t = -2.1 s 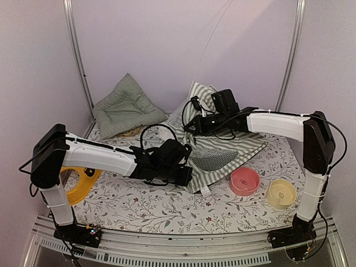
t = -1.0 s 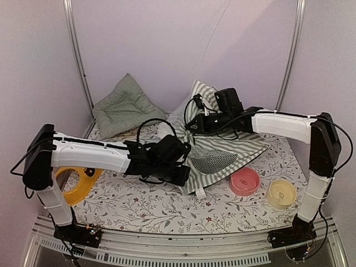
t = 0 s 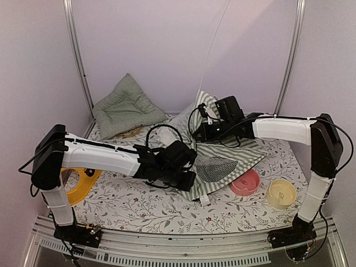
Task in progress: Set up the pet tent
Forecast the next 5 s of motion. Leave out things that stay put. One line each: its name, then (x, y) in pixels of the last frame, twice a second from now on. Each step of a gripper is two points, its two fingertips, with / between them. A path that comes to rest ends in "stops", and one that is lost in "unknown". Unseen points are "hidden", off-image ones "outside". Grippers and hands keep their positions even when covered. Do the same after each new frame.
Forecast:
green-and-white striped pet tent: (211, 147) (220, 153) (221, 156) (220, 160) stops
robot's left gripper: (192, 183)/(192, 183) (212, 191)/(212, 191) (219, 187)/(220, 187) (206, 166)/(215, 168) (171, 151)/(182, 152) (156, 145)/(168, 146) (162, 138)/(175, 140) (161, 137)/(174, 139) (160, 136)/(173, 139) (161, 139)/(174, 142) (163, 140)/(176, 143)
robot's right gripper: (193, 138)/(193, 138) (206, 145)/(206, 145) (210, 147)/(210, 147) (208, 152)/(215, 151) (210, 145)/(224, 145) (214, 144)/(228, 143) (218, 158)/(234, 157) (219, 157)/(235, 157) (219, 157)/(235, 156) (219, 157)/(235, 157) (216, 163)/(232, 163)

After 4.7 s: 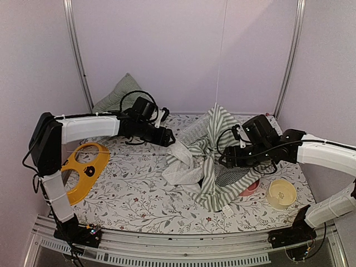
green-and-white striped pet tent: (218, 160) (218, 160) (217, 161) (216, 161) (215, 160) (214, 159) (214, 157) (212, 156) (210, 154) (207, 148) (215, 138)
robot's left gripper: (162, 139)/(174, 142) (165, 142)/(177, 144) (169, 148)/(179, 150) (175, 148)/(175, 148) (174, 147)/(174, 147) (172, 143)/(172, 143) (166, 135)/(166, 135) (160, 132)/(160, 132) (151, 138)/(151, 138) (143, 148)/(143, 148) (157, 155)/(157, 155)
robot's right gripper: (219, 161)/(235, 161) (213, 166)/(229, 166) (205, 171)/(220, 171) (203, 175)/(215, 175) (207, 174)/(209, 175) (208, 174)/(209, 174) (211, 173)/(212, 173) (216, 173)/(217, 173) (224, 171)/(225, 170) (224, 169)/(226, 169) (244, 143)/(245, 142)

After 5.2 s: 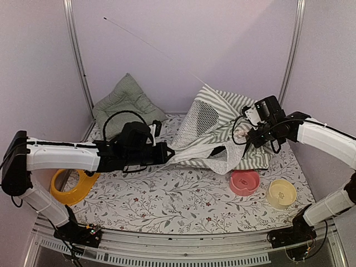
green-and-white striped pet tent: (222, 132) (232, 137) (230, 144) stops
robot's left gripper: (173, 154)/(173, 154) (190, 152)/(190, 152) (190, 156)/(190, 156) (186, 153)/(192, 152) (157, 157)/(168, 158) (144, 187)/(154, 191) (145, 196)/(154, 200) (148, 199)/(153, 201) (151, 199)/(151, 199) (152, 197)/(152, 197) (153, 195)/(153, 195)
robot's right gripper: (254, 134)/(255, 134) (258, 136)/(260, 135) (248, 132)/(260, 128) (221, 145)/(231, 145) (205, 152)/(215, 153) (203, 160)/(214, 158) (199, 167)/(208, 163) (205, 160)/(206, 160) (212, 147)/(212, 147) (252, 152)/(253, 152) (218, 150)/(231, 148)

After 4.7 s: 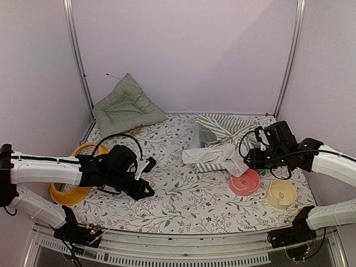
green-and-white striped pet tent: (229, 145) (229, 145) (229, 145) (229, 145) (230, 145) (231, 143) (232, 140) (228, 134) (221, 127) (215, 121) (215, 121)
robot's left gripper: (153, 195)/(153, 195) (153, 194)/(153, 194) (153, 195)/(153, 195) (154, 193)/(154, 193) (155, 192)/(155, 192) (159, 185)/(159, 185) (162, 179)/(162, 179) (160, 179)/(163, 181) (145, 178)/(151, 181) (142, 213)/(148, 217) (140, 230)/(144, 234)
robot's right gripper: (244, 160)/(253, 160) (203, 149)/(216, 144) (204, 152)/(208, 150) (232, 145)/(232, 145) (255, 157)/(266, 158) (203, 163)/(214, 164) (175, 164)/(185, 168) (174, 157)/(175, 158) (176, 156)/(177, 156) (176, 147)/(176, 147) (176, 146)/(176, 146)

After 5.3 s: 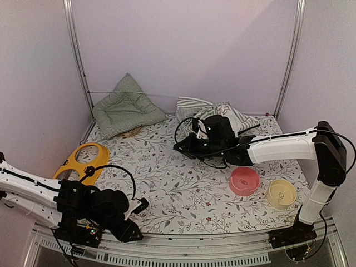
green-and-white striped pet tent: (215, 121) (215, 121) (215, 121) (215, 121) (215, 121) (215, 121) (215, 121) (223, 124) stops
robot's left gripper: (138, 237)/(142, 239) (138, 230)/(143, 233) (144, 230)/(146, 231) (144, 230)/(146, 231) (144, 232)/(146, 234) (144, 234)/(146, 235) (144, 234)/(144, 234) (145, 227)/(145, 227) (146, 225)/(146, 225) (147, 222)/(147, 222) (147, 221)/(147, 221)
robot's right gripper: (176, 146)/(176, 146) (176, 146)/(176, 146) (176, 146)/(176, 146) (177, 147)/(177, 147) (177, 147)/(177, 147) (177, 145)/(177, 145) (177, 146)/(177, 146) (177, 143)/(188, 147) (198, 145)/(212, 147) (210, 150)/(222, 147) (212, 154)/(223, 150)

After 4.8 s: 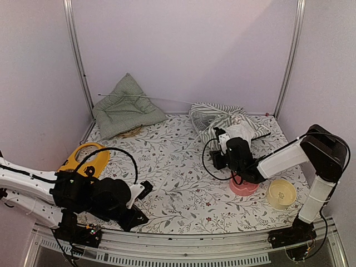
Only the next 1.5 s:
green-and-white striped pet tent: (227, 125) (222, 120) (217, 114) (212, 109)
robot's left gripper: (147, 221)/(147, 221) (147, 220)/(147, 220) (152, 212)/(152, 212) (166, 200)/(166, 200)
robot's right gripper: (211, 152)/(222, 148) (215, 152)/(222, 150) (207, 146)/(208, 146) (192, 139)/(192, 139)

